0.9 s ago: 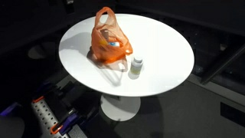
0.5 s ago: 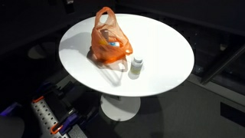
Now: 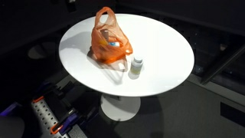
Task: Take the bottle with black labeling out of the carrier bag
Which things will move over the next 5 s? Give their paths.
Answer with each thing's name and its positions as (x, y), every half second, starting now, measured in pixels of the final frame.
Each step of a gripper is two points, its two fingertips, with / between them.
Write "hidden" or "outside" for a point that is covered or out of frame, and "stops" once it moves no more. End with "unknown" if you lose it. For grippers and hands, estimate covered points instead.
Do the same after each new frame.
dark bottle with yellow cap: (107, 49) (107, 49) (107, 49) (107, 49) (107, 49) (107, 49) (107, 49) (107, 49) (107, 49) (106, 47) (107, 43)
gripper: (72, 13)/(57, 6) (89, 4)/outside (111, 19)/(98, 11) (120, 30)/(108, 20) (121, 32)/(110, 22) (124, 38)/(113, 30) (117, 43)/(107, 35) (111, 46)/(101, 38) (107, 48)/(97, 40) (105, 46)/(100, 42) (107, 40)/(102, 36)

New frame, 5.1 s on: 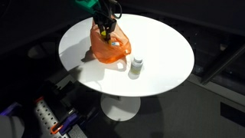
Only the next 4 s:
dark bottle with yellow cap: (108, 43) (112, 29) (112, 24) (114, 36) (117, 50) (121, 60) (123, 63) stops
gripper: (108, 38)/(102, 35) (114, 25)/(108, 21) (113, 17)/(107, 12) (115, 30)/(110, 24) (119, 49)/(115, 42) (122, 58)/(118, 51) (126, 59)/(122, 53) (126, 58)/(118, 46) (114, 45)/(104, 33)

